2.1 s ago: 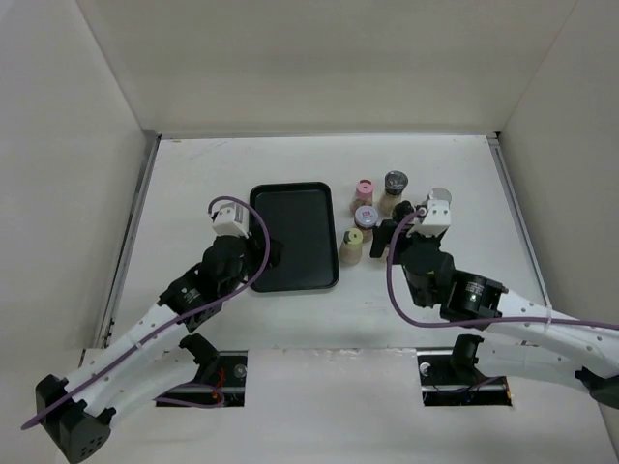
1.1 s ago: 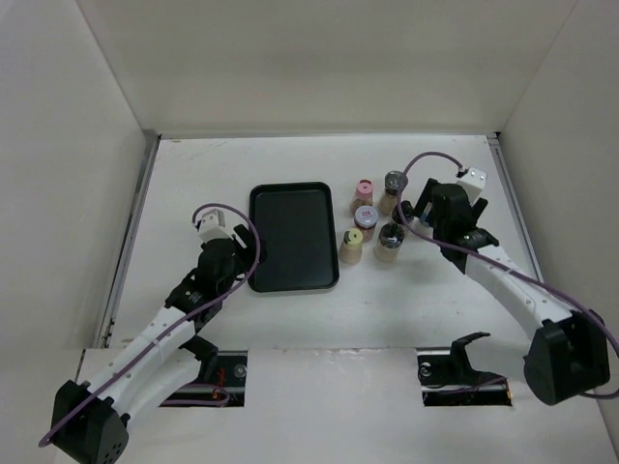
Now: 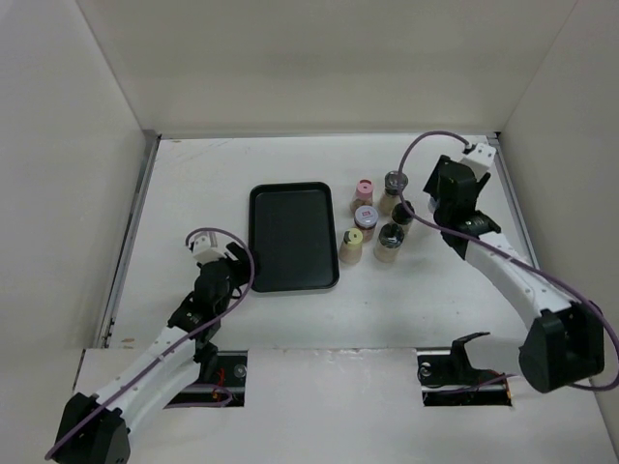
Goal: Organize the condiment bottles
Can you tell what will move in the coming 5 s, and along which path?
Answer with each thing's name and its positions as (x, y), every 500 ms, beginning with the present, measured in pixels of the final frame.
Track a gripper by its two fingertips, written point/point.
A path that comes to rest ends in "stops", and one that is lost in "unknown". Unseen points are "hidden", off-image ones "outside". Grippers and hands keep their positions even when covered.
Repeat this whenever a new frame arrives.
tall silver-lid bottle with blue label: (441, 194) (356, 172) (312, 179) (312, 186) stops
yellow-cap bottle: (351, 246) (351, 246) (351, 246) (351, 246) (351, 246) (351, 246) (351, 246) (338, 239) (312, 227) (277, 209) (268, 205)
robot's left gripper: (238, 259)/(256, 252) (236, 257)/(253, 249) (237, 256)/(255, 248) (236, 256)/(254, 247) (234, 255)/(252, 246) (234, 256)/(252, 246) (234, 255)/(252, 244) stops
robot's right gripper: (439, 174)/(462, 184) (356, 124)/(382, 127) (296, 175)/(317, 171) (303, 174)/(325, 173) (301, 172)/(332, 171) (334, 197)/(350, 196) (337, 228)/(363, 226) (344, 234)/(361, 233) (308, 215)/(326, 212) (261, 201)/(277, 196) (256, 198)/(282, 192)

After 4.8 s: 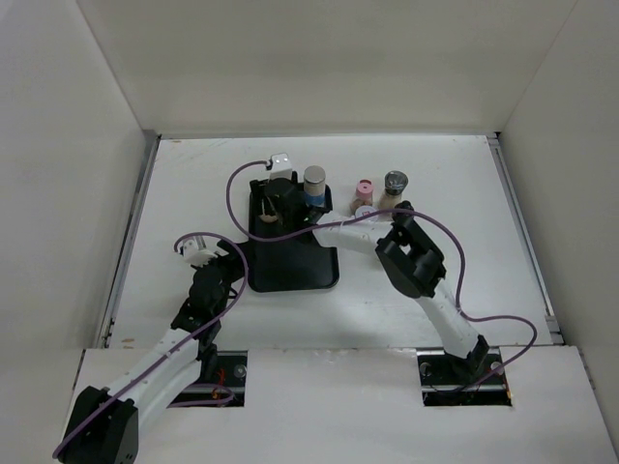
black-cap bottle with pale contents: hidden hidden (387, 243) (382, 243) (380, 242) (380, 242) (380, 242) (341, 236) (316, 227) (295, 222) (273, 226)
robot's right gripper: (256, 197)/(280, 191) (283, 180)/(299, 177) (379, 226)/(411, 230) (377, 227)/(409, 231) (380, 217)/(411, 222) (368, 233)/(400, 234) (370, 233)/(394, 232) (329, 225)/(354, 221) (302, 220)/(324, 214) (283, 213)/(305, 207) (261, 215)/(284, 211)

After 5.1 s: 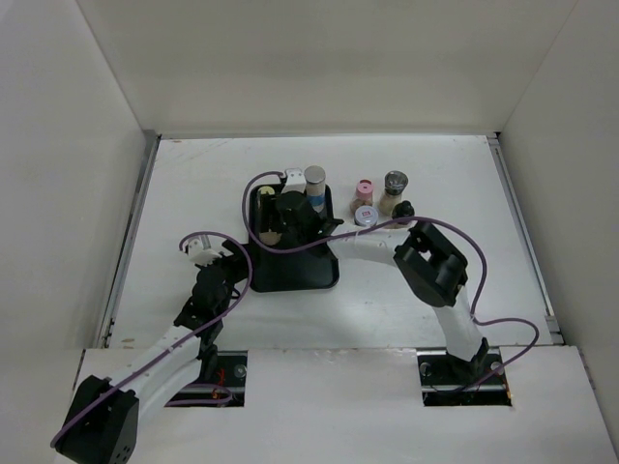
black-cap bottle with brown contents: (401, 219) (401, 219) hidden (399, 220) (399, 219) (353, 219) (301, 219) (292, 221) stops
robot's right gripper: (259, 215)/(282, 212) (253, 216)/(280, 214) (340, 192)/(350, 193) (388, 205)/(420, 210) (393, 208)/(416, 212) (366, 190)/(391, 192) (289, 211)/(312, 207) (277, 213)/(301, 209) (288, 205)/(317, 200) (384, 173)/(414, 180) (382, 178)/(411, 183)

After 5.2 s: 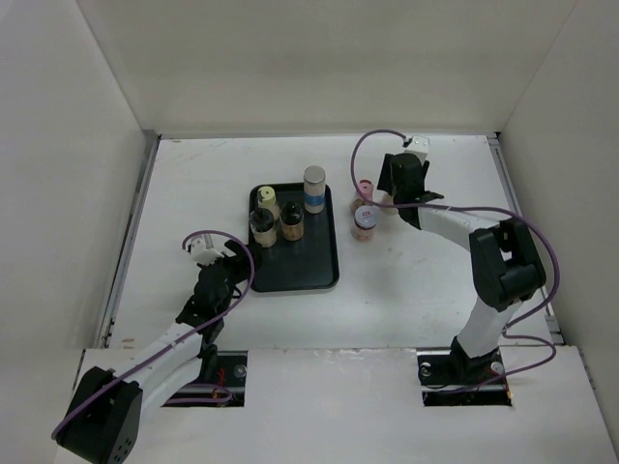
grinder with grey clear top: (393, 192) (361, 201) (325, 211) (316, 217) stops
short white-lid jar: (365, 223) hidden hidden (365, 223) (365, 223) (365, 223) (359, 228) (325, 245) (277, 259) (268, 258) (267, 258)
robot's left gripper: (238, 253)/(258, 243) (239, 254)/(258, 244) (238, 253)/(258, 243) (238, 253)/(258, 242) (238, 253)/(258, 243) (238, 253)/(258, 243) (238, 253)/(258, 243) (230, 246)/(247, 235) (220, 254)/(237, 240) (222, 255)/(239, 241) (226, 255)/(244, 241)
robot's right gripper: (386, 176)/(408, 180) (391, 162)/(416, 166) (314, 193)/(337, 189) (302, 204)/(324, 199) (314, 192)/(343, 188) (350, 211)/(380, 211) (357, 219)/(379, 219) (304, 240)/(327, 234) (258, 258)/(279, 248) (281, 237)/(307, 227) (358, 182)/(388, 184)

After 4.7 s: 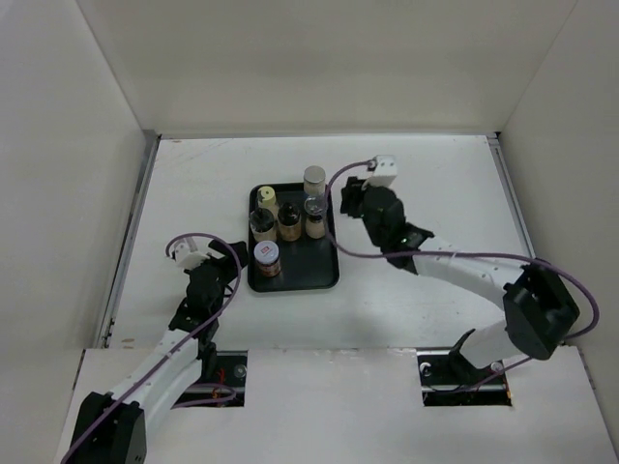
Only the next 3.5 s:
pink-cap bottle: hidden (363, 197) (363, 197) (338, 224) (316, 247) (305, 256) stops
robot's left gripper: (224, 256)/(242, 242) (228, 254)/(246, 241) (229, 255)/(248, 242) (228, 256)/(249, 241) (220, 254)/(243, 236) (215, 270)/(239, 250) (210, 268)/(234, 246) (213, 265)/(237, 243)
robot's right gripper: (341, 190)/(360, 189) (352, 183)/(381, 183) (355, 183)/(372, 183) (360, 194)/(377, 193) (304, 239)/(321, 234) (286, 247)/(317, 237) (366, 215)/(399, 218) (388, 226)/(419, 233)

